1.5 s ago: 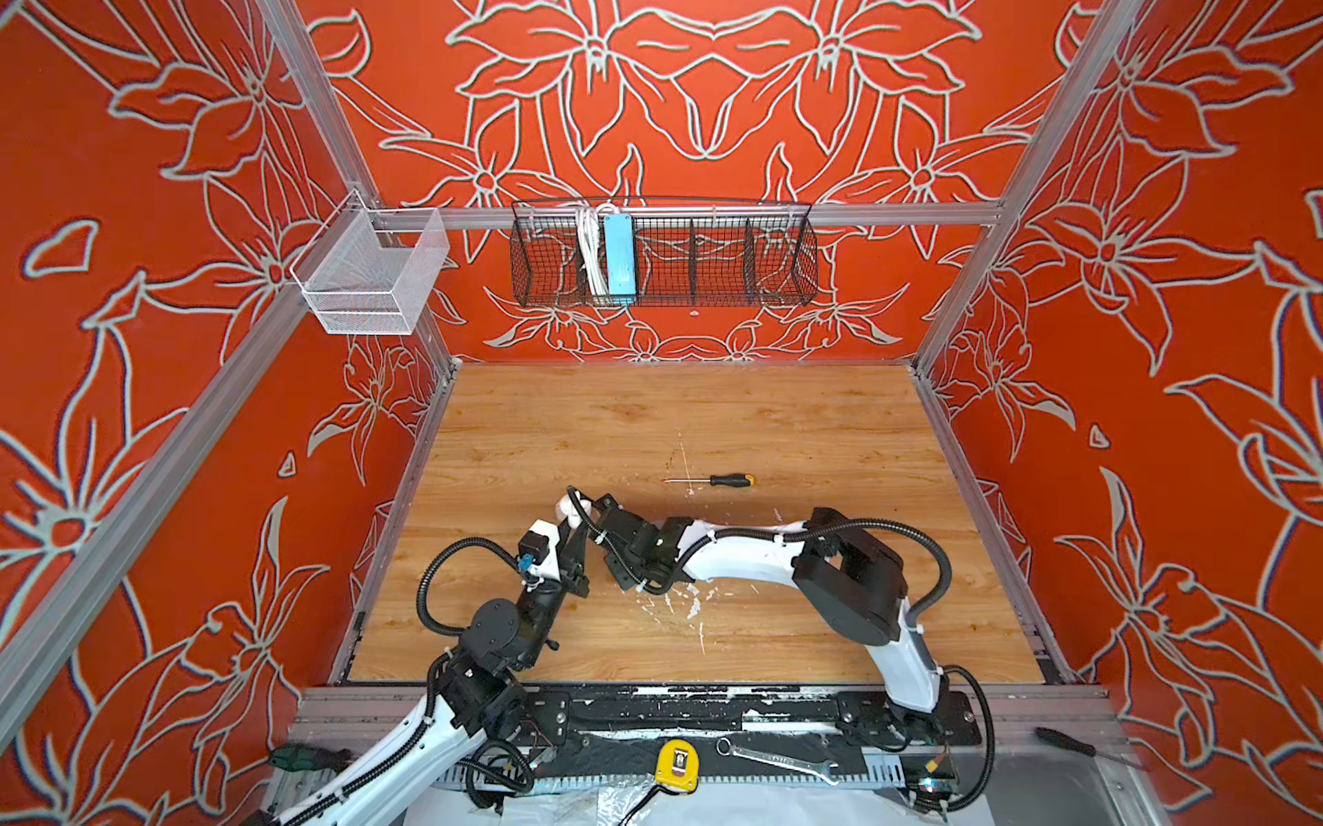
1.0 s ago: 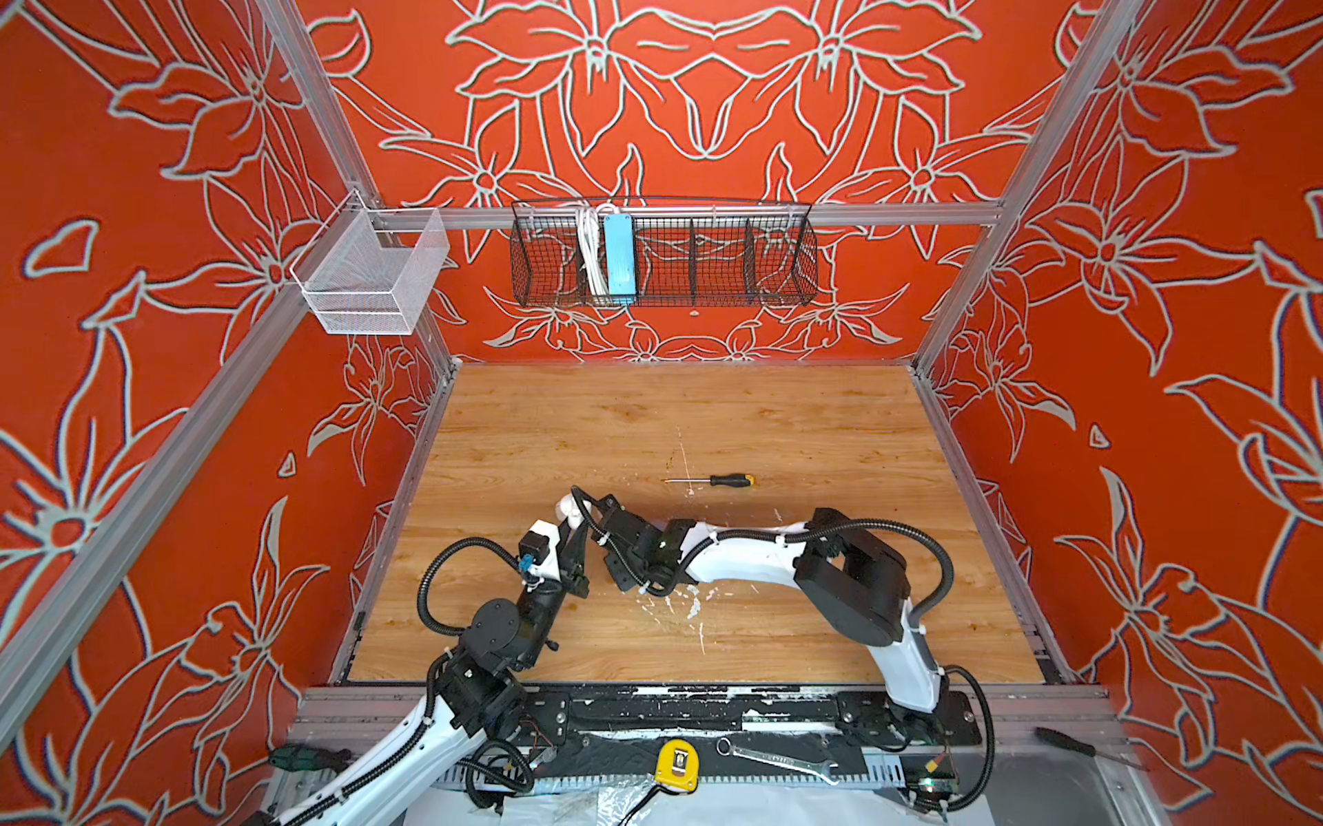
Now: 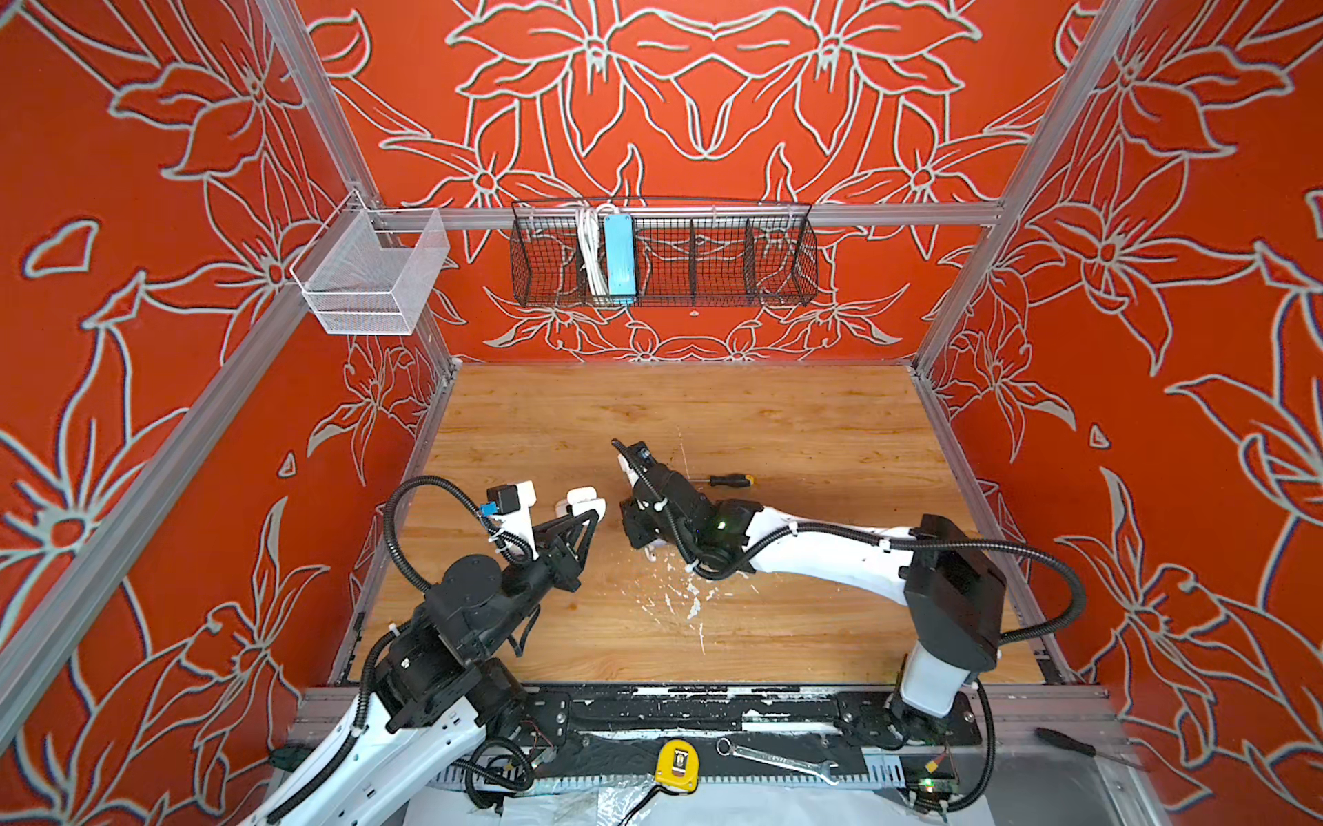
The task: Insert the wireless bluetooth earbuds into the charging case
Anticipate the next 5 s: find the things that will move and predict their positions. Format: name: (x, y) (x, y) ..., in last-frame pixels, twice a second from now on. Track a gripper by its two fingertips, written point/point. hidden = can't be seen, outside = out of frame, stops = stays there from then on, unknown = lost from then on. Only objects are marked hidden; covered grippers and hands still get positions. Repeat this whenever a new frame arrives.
white earbud charging case: (585, 502) (596, 511) (608, 520) (595, 516) (597, 518) (599, 525) stops
left gripper: (575, 514)/(597, 512) (586, 522)/(608, 522) (597, 531)/(618, 533) (585, 527)/(606, 531) (587, 529)/(608, 533) (589, 534)/(609, 541) stops
right gripper: (628, 539)/(635, 543) (641, 509)/(647, 510) (653, 479)/(659, 477) (643, 491)/(649, 487) (618, 494)/(624, 489) (608, 497)/(614, 493) (606, 506)/(612, 502) (603, 513)/(609, 508) (602, 517)/(608, 513) (604, 520)/(610, 516) (608, 527)/(618, 520)

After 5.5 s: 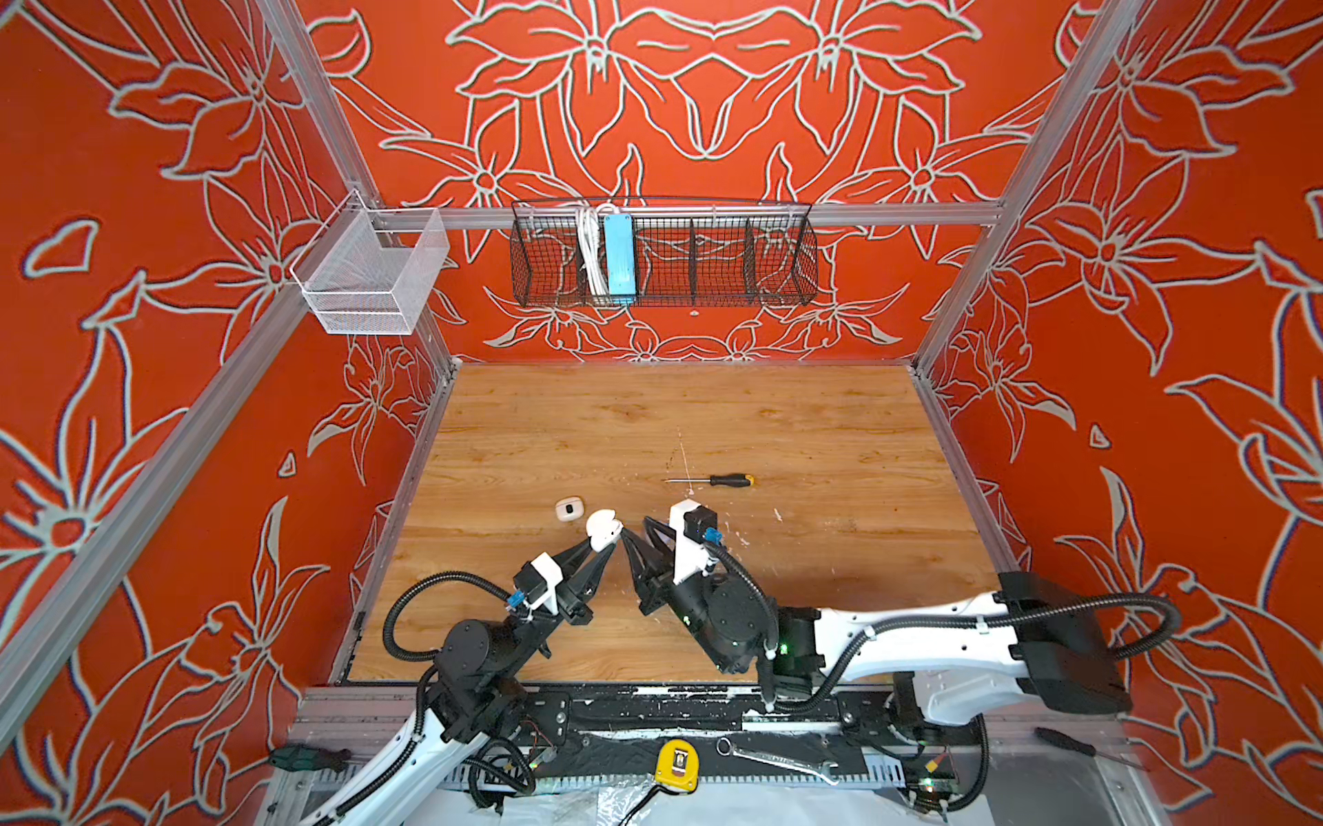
white earbud charging case: (604, 529) (598, 523) (592, 518) (586, 516) (585, 516) (585, 516) (568, 515) (523, 518) (486, 525) stops
left gripper: (593, 537)/(614, 543) (587, 533)/(608, 538) (581, 530)/(602, 533) (576, 527)/(598, 529) (575, 527)/(597, 529) (575, 527)/(597, 529) (559, 528)/(581, 526) (517, 531)/(537, 524) (484, 537)/(502, 527) stops
right gripper: (620, 531)/(643, 518) (627, 551)/(646, 547) (634, 572)/(650, 575) (637, 588)/(651, 594) (633, 581)/(646, 589) (631, 595)/(643, 603) (626, 608)/(639, 617) (613, 605)/(626, 615) (608, 613)/(620, 624) (621, 617)/(633, 628) (626, 621)/(638, 632)

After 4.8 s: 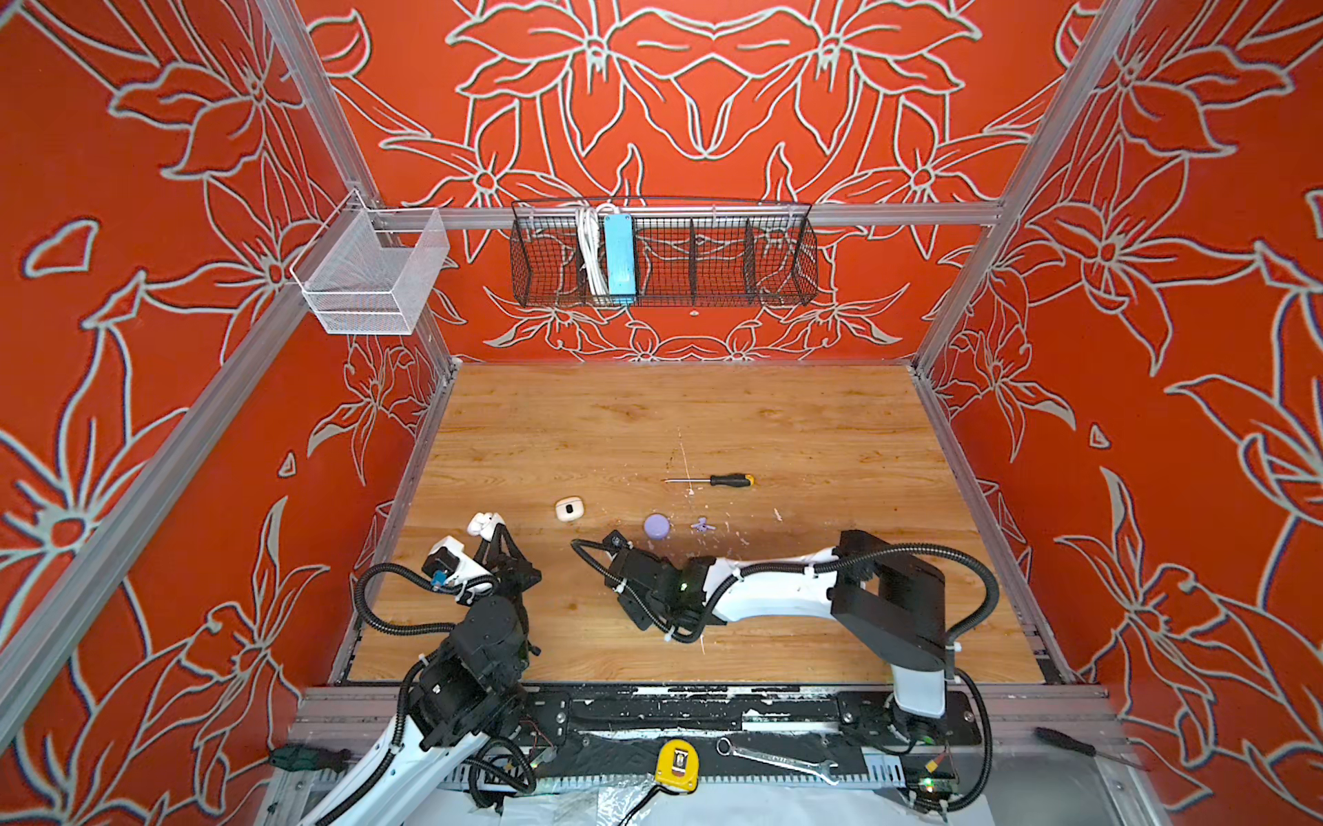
right gripper: (628, 619)/(641, 630) (622, 624)/(634, 635) (625, 613)/(637, 624) (631, 597)/(643, 607) (622, 584)/(635, 594) (614, 572)/(626, 580) (598, 571)/(609, 581) (602, 579)/(612, 588) (609, 584)/(616, 592) (613, 587)/(620, 593) (618, 591)/(624, 595)

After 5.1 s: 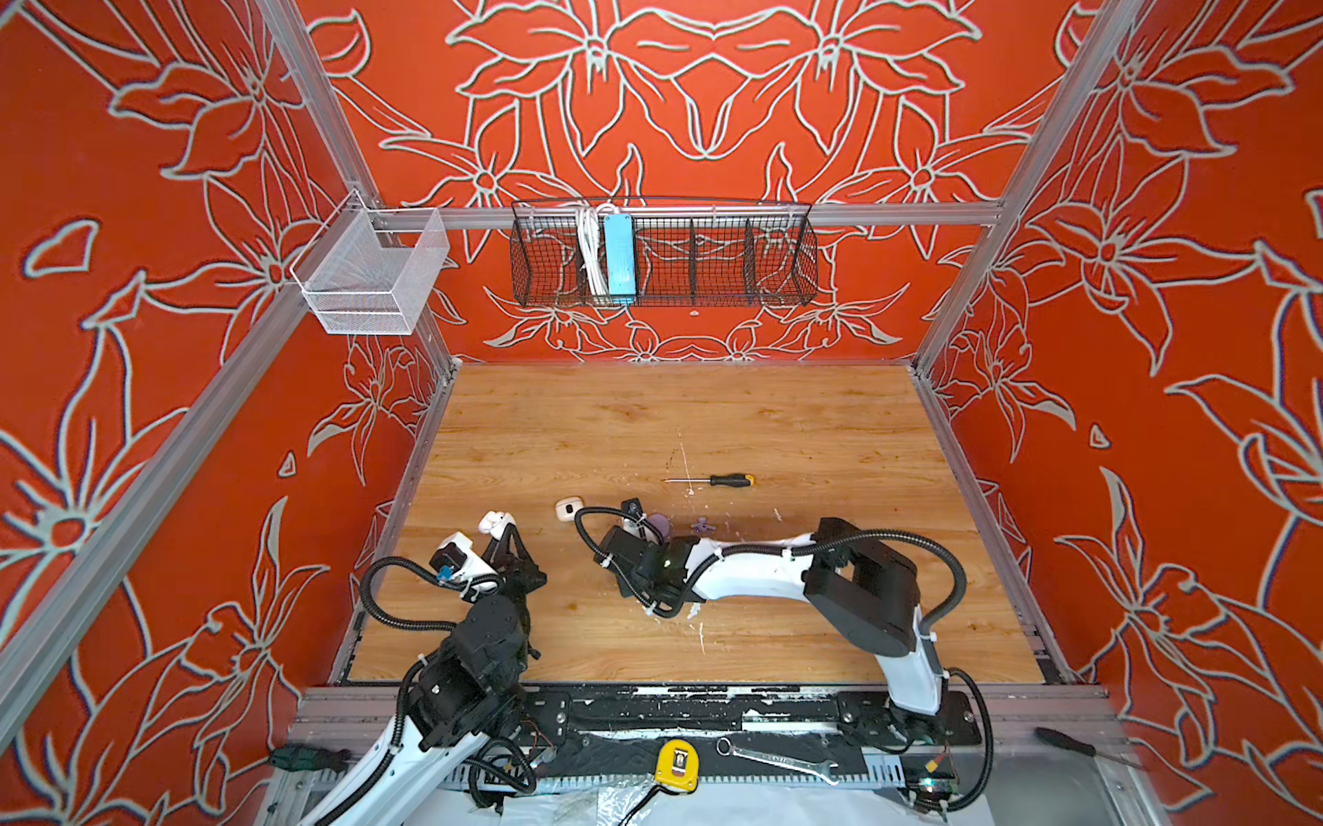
white earbud charging case: (496, 525) (568, 513) (592, 515) stops
left gripper: (492, 537)/(511, 527) (560, 525)/(580, 523) (582, 526)/(602, 529) stops
right gripper: (618, 591)/(624, 595) (647, 573)/(653, 577) (620, 544)/(626, 542) (601, 527)/(607, 520) (593, 519)/(599, 513) stops

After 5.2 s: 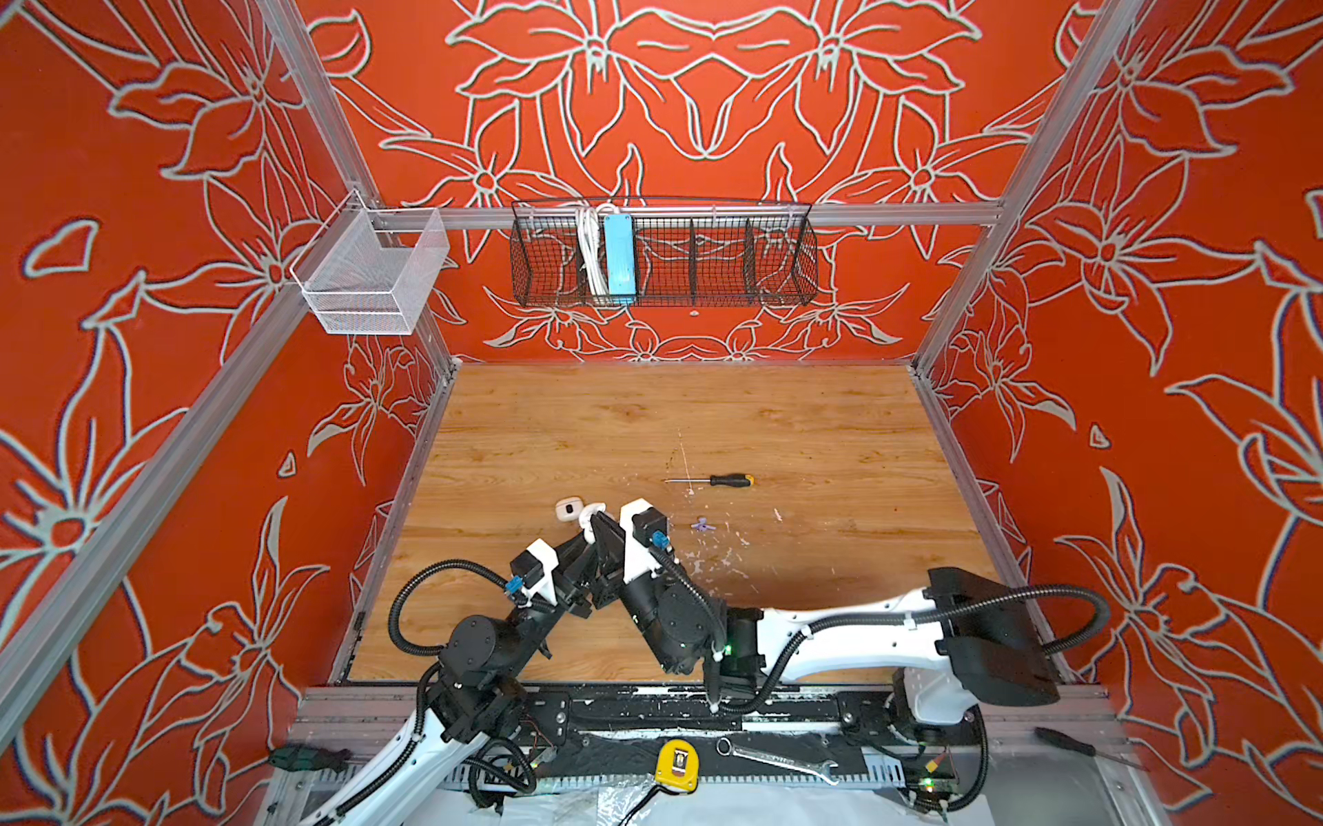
white earbud charging case: (591, 518) (593, 518) (593, 518) (591, 518) (581, 516) (560, 511) (544, 512) stops
white earbud: (595, 516) (589, 522) hidden (622, 605) (622, 605) hidden hidden (599, 622) (612, 632) (614, 634) (619, 644)
left gripper: (581, 529)/(599, 537) (583, 529)/(602, 535) (583, 529)/(602, 535) (581, 529)/(601, 534) (572, 526)/(593, 527) (553, 523)/(574, 520) (540, 524)/(560, 518) stops
right gripper: (591, 518)/(599, 514) (585, 527)/(593, 522) (582, 535)/(591, 531) (593, 532)/(601, 529) (643, 530)/(650, 527) (610, 583)/(620, 591) (588, 606)/(598, 618) (593, 615)/(603, 625) (606, 626)/(616, 637) (608, 628)/(618, 638) (615, 638)/(623, 646)

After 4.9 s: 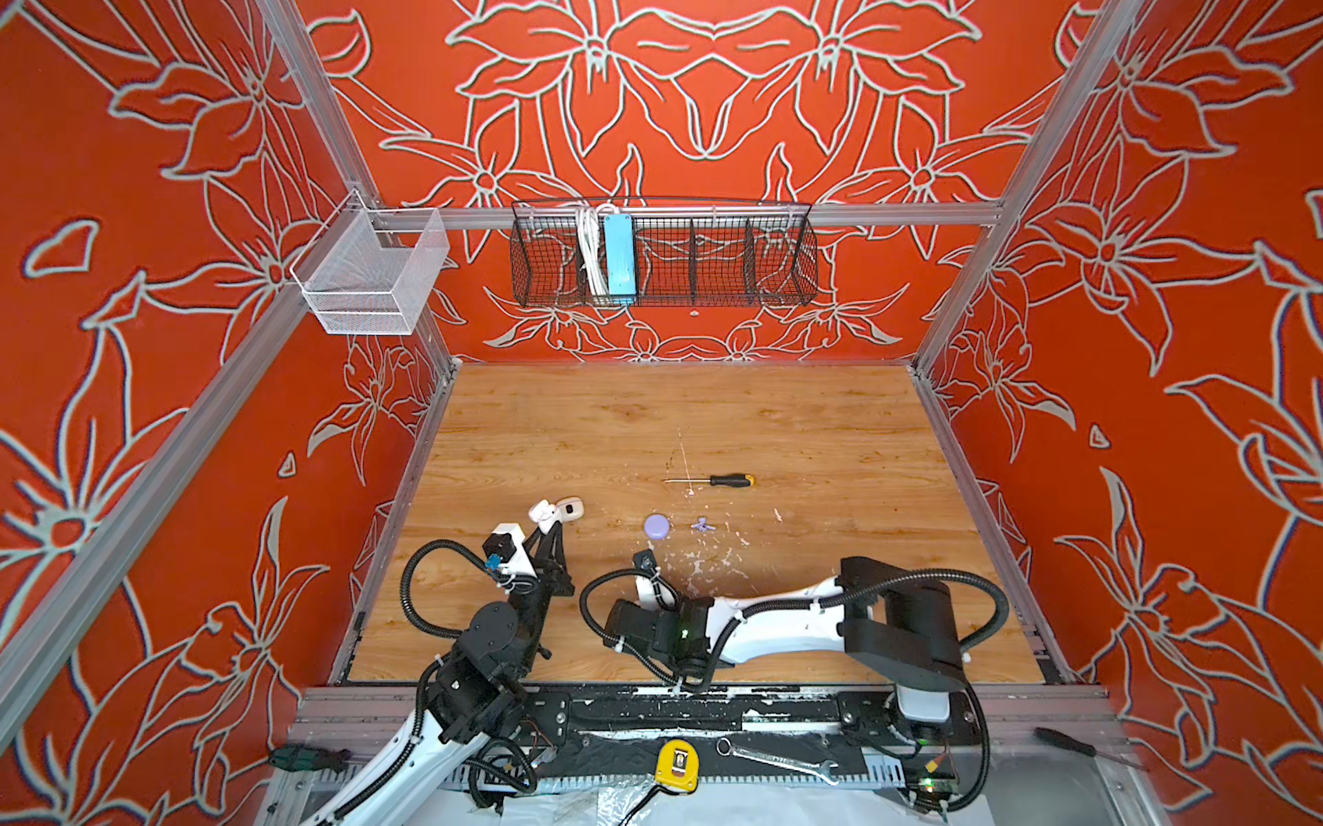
white earbud charging case: (542, 514) (542, 514) (542, 514) (542, 514) (542, 514) (543, 514) (545, 514) (547, 514) (563, 520) (593, 530) (612, 537)
white earbud: (618, 644) (622, 643) (627, 631) (628, 620) (620, 618) (615, 617) (616, 615) (617, 614) hidden hidden hidden
left gripper: (537, 527)/(558, 520) (537, 527)/(558, 520) (537, 527)/(558, 520) (537, 527)/(558, 520) (537, 527)/(558, 520) (538, 527)/(559, 521) (540, 527)/(560, 521) (541, 527)/(562, 522) (555, 531)/(575, 531) (581, 540)/(600, 547) (598, 545)/(616, 558)
right gripper: (614, 638)/(622, 646) (618, 638)/(626, 645) (622, 627)/(631, 633) (624, 616)/(633, 622) (617, 614)/(624, 620) (613, 613)/(619, 619) (614, 611)/(620, 617) (615, 610)/(622, 616) (613, 592)/(620, 595) (609, 559)/(615, 558) (607, 539)/(614, 534)

